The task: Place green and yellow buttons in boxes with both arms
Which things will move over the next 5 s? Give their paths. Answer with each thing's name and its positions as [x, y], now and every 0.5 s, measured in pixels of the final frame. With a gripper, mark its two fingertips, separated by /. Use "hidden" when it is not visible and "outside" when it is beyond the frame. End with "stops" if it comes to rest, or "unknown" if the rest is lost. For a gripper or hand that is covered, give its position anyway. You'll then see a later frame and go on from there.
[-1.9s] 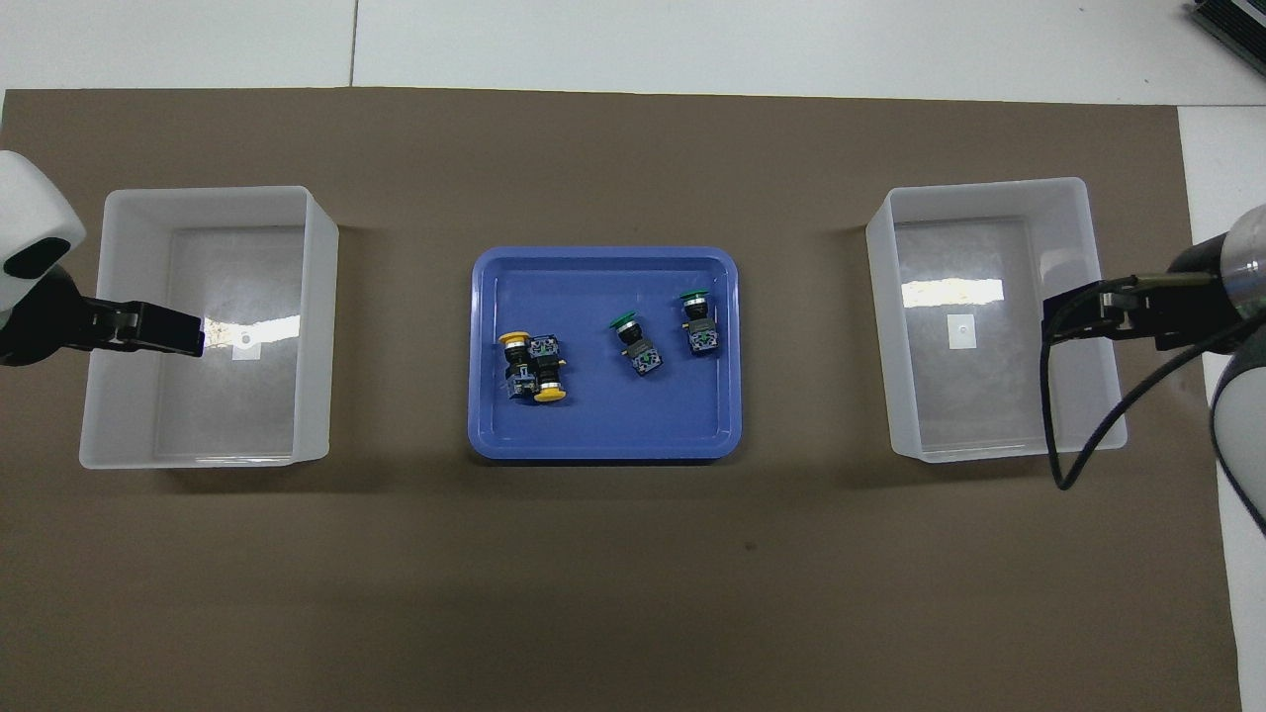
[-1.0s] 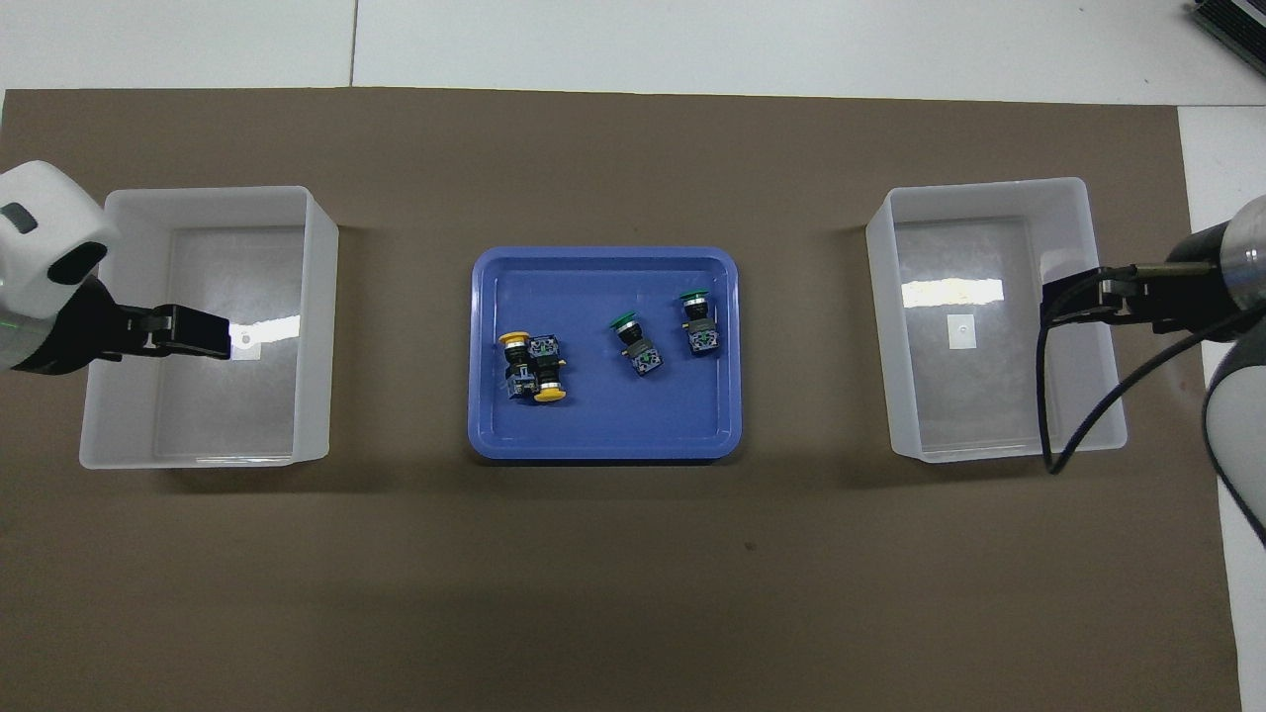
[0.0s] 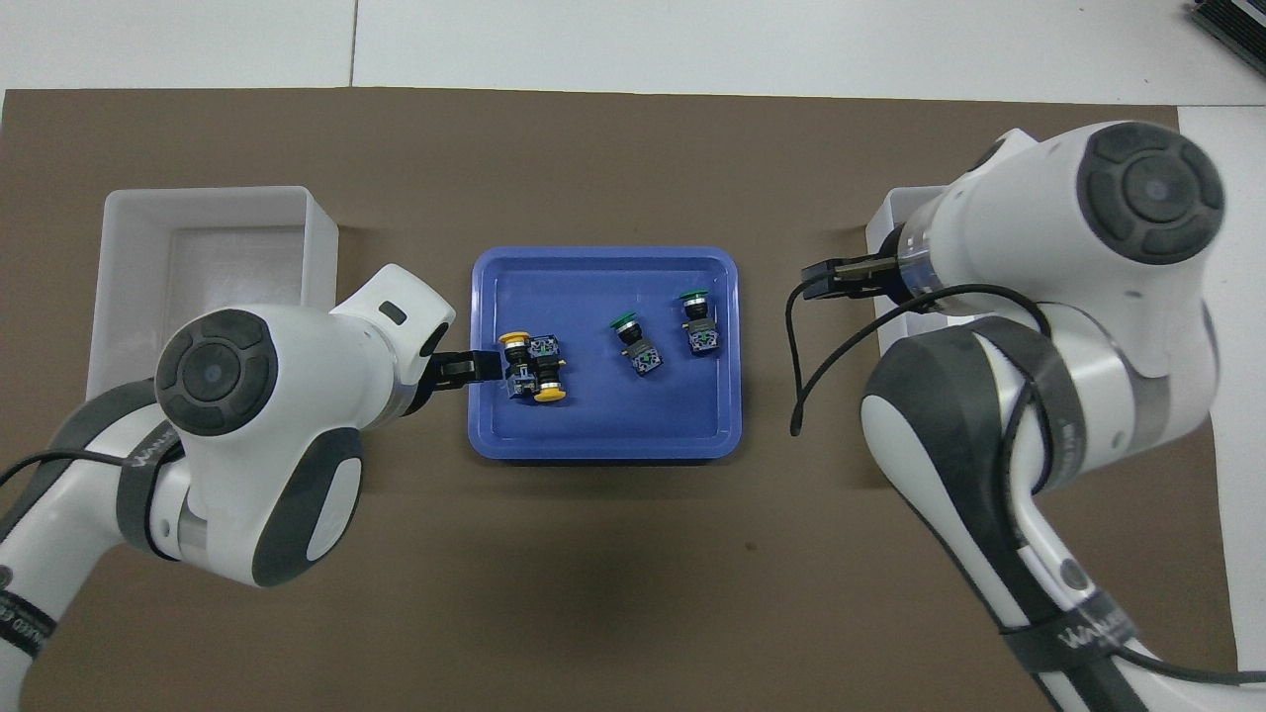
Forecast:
green push button: [698, 322] [698, 322] [698, 322] hidden [692, 322] [762, 275] [912, 255] [985, 256] stops
robot's left gripper: [480, 367]/[401, 378] [520, 357]/[448, 372] [563, 347]/[498, 367] [567, 348]/[504, 368] [576, 356]/[514, 375] [580, 360]/[518, 378] [580, 365]/[518, 382] [573, 366]/[519, 382] [561, 368]/[533, 376] [561, 367]/[533, 376] [546, 359]/[519, 368]
robot's right gripper: [915, 279]/[827, 286] [790, 280]/[713, 290] [732, 294]/[670, 308] [720, 312]/[669, 326] [712, 324]/[683, 331] [766, 277]/[734, 282] [946, 247]/[911, 249] [1020, 268]/[987, 272] [1009, 268]/[979, 273] [1013, 259]/[971, 268] [1038, 223]/[963, 242]

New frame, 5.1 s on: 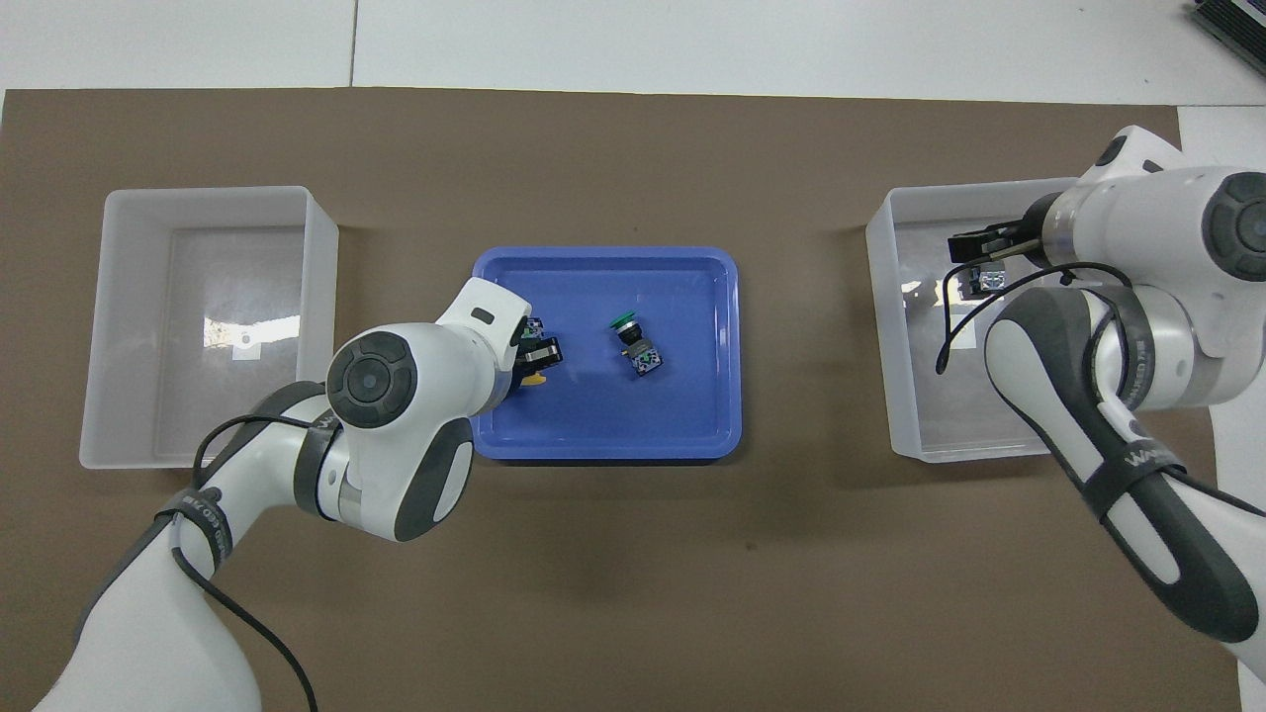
green push button: [637, 344] [637, 344] [637, 344] [637, 344] [639, 341] [704, 303] [879, 255] [960, 254] [963, 262] stops
yellow push button: hidden hidden [279, 237] [240, 284] [211, 315] [199, 319] [191, 337] [186, 349] stops
yellow push button: [530, 352] [473, 309] [316, 249] [272, 292] [243, 323] stops
robot's left gripper: [542, 357]/[515, 366] [489, 315]/[460, 328] [333, 258]/[302, 269] [239, 295]/[208, 301] [263, 334]/[234, 339] [233, 335]/[205, 340] [240, 331]/[183, 342] [216, 313]/[137, 320] [193, 297]/[103, 300] [138, 314]/[30, 316] [143, 314]/[34, 314]
robot's right gripper: [1038, 222]/[961, 242] [933, 234]/[856, 264] [754, 272]/[692, 314] [666, 329]/[607, 365] [660, 343]/[613, 371] [708, 305]/[680, 317] [910, 255]/[876, 260] [1000, 262]/[967, 267] [975, 264]/[945, 267] [982, 269]/[947, 272] [999, 260]/[947, 264]

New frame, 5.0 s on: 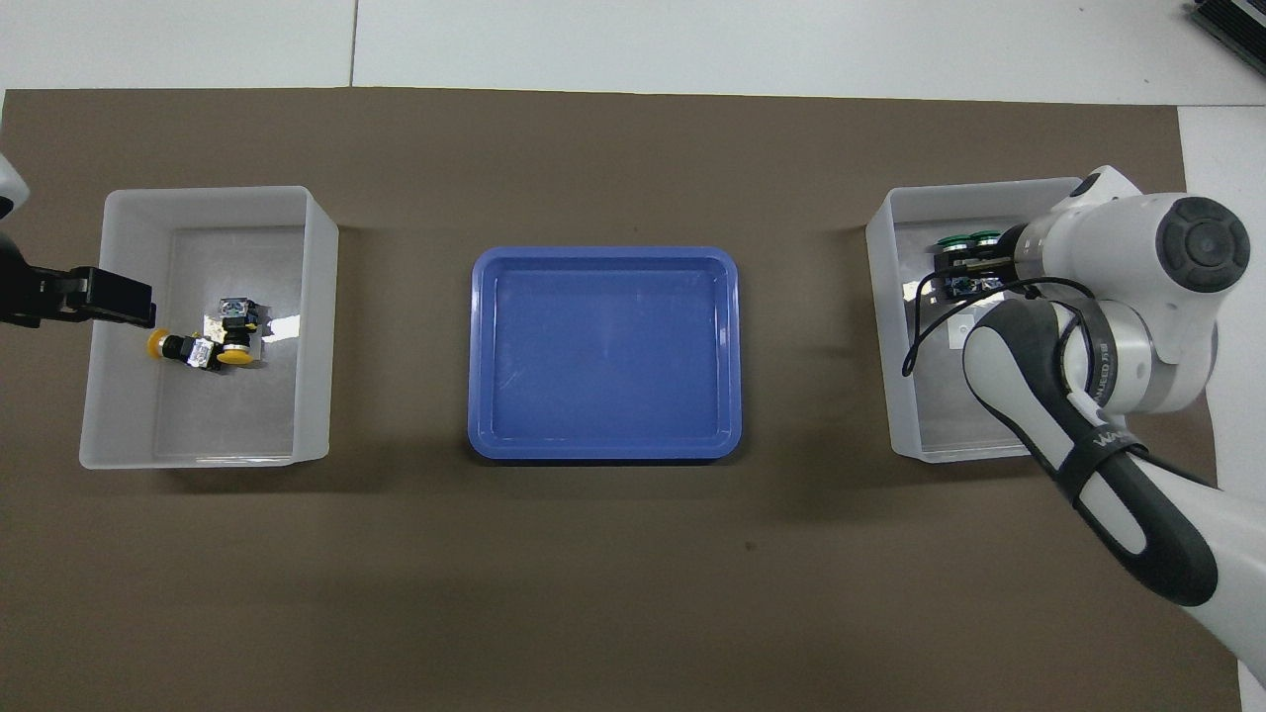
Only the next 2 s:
robot's right gripper: [997, 260]/[946, 264] [1053, 284]/[967, 280] [1131, 297]/[1030, 290] [1164, 311]/[1057, 303] [1153, 318]/[1048, 311]

